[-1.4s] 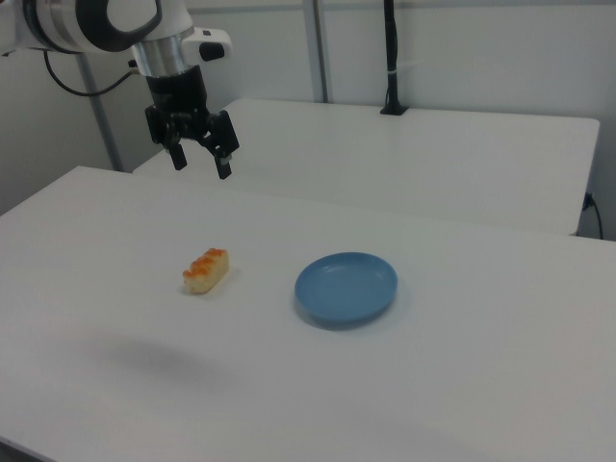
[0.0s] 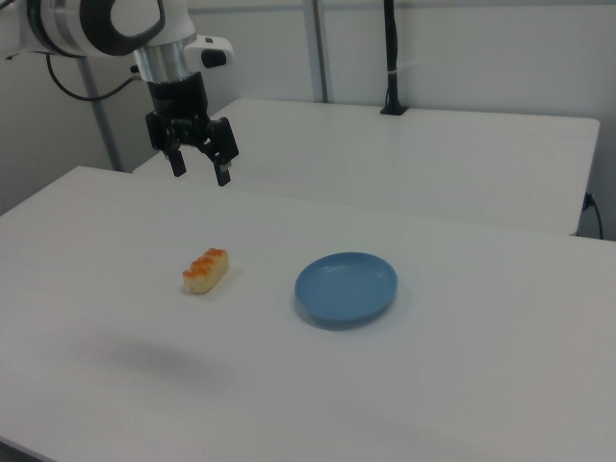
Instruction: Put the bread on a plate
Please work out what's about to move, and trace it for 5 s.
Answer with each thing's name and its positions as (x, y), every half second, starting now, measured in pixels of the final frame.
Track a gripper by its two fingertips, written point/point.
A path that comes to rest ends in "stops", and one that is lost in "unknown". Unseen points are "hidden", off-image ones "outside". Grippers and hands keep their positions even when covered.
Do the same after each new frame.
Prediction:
toasted bread roll: (206, 270) (206, 270) (206, 270) (206, 270) (206, 270) (206, 270) (232, 268) (266, 264) (300, 261) (319, 270) (339, 280)
gripper: (225, 183)/(185, 175) (227, 196)/(187, 188) (227, 213)/(187, 206) (233, 242)/(195, 236) (224, 257)/(190, 250) (217, 270)/(184, 262) (216, 276)/(196, 271) (232, 264)/(214, 260) (311, 262)/(289, 260) (357, 281)/(333, 280) (361, 280)/(326, 279)

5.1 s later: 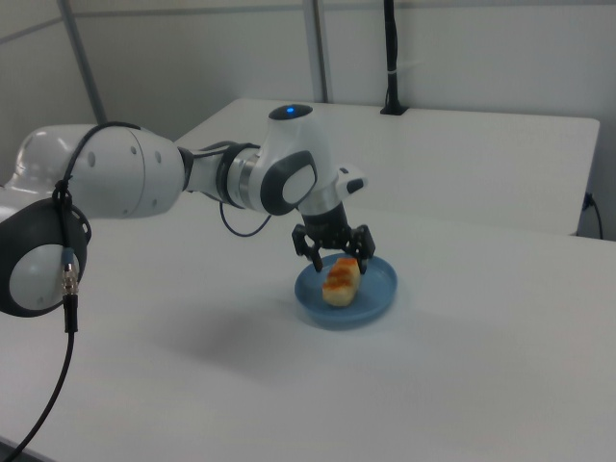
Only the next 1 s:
gripper: (365, 272)/(324, 271) (305, 213)/(265, 210) (234, 175)/(196, 170)

